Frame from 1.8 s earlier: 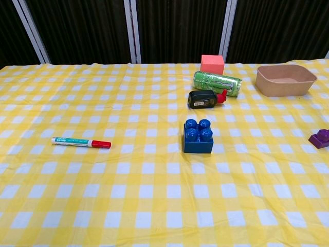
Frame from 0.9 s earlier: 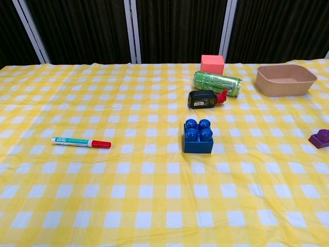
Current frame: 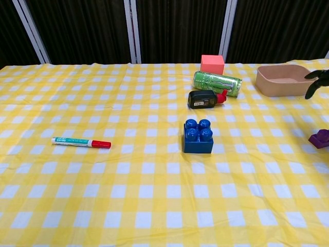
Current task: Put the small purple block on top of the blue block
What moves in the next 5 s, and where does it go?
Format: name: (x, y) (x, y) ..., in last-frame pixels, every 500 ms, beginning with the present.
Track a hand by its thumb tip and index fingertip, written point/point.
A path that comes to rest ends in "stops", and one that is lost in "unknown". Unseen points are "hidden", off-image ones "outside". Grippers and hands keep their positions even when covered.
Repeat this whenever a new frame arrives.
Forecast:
robot hand: (328, 127)/(307, 98) (327, 137)/(304, 113) (328, 143)/(306, 122) (328, 142)/(313, 122) (328, 142)/(317, 127) (328, 142)/(321, 132) (328, 141)/(321, 131) (327, 138)/(320, 129) (327, 138)/(314, 125) (328, 139)/(313, 121) (328, 139)/(316, 123)

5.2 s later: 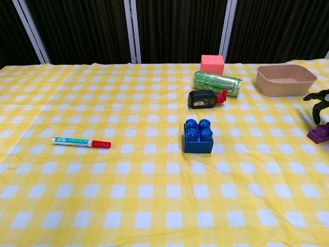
small purple block: (321, 133) (322, 133) (322, 134) (318, 134) (310, 123) (295, 125) (257, 127) (233, 125) (225, 123) (208, 128) (199, 130)
robot hand: (328, 139)/(317, 124) (328, 138)/(320, 128) (328, 138)/(319, 128) (323, 137)/(315, 128) (316, 127)/(307, 116) (300, 129)/(291, 117) (261, 131)/(255, 118) (238, 129)/(232, 117) (229, 128)/(224, 116) (213, 132)/(208, 120) (205, 134)/(199, 122)

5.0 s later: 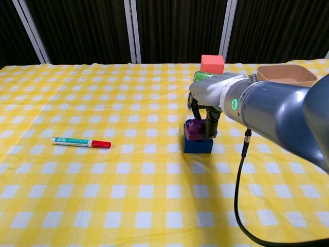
robot hand: (205, 134)/(199, 122) (201, 135)/(194, 122) (201, 135)/(194, 121) (202, 135)/(194, 121) (202, 139)/(193, 125) (202, 139)/(193, 125) (204, 140)/(193, 126) (203, 127)/(193, 122) (208, 111)/(195, 115) (231, 103)/(215, 110) (314, 108)/(291, 64)

